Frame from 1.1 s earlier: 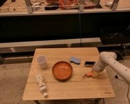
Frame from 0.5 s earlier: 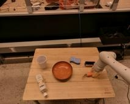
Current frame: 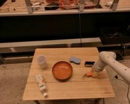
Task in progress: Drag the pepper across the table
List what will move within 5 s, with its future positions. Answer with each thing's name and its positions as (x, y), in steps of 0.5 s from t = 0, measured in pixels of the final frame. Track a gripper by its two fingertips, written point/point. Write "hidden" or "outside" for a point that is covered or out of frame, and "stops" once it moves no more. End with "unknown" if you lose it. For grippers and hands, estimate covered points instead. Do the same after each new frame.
orange pepper with green stem: (91, 74) (91, 74) (91, 74) (90, 73) (90, 73) (89, 72) (89, 72) (88, 72) stops
robot's right gripper: (91, 74)/(91, 74) (91, 74)/(91, 74) (91, 74)/(91, 73) (91, 74)/(90, 73) (90, 73)/(89, 72) (89, 72)/(88, 72) (88, 72)/(88, 71) (88, 72)/(87, 72) stops

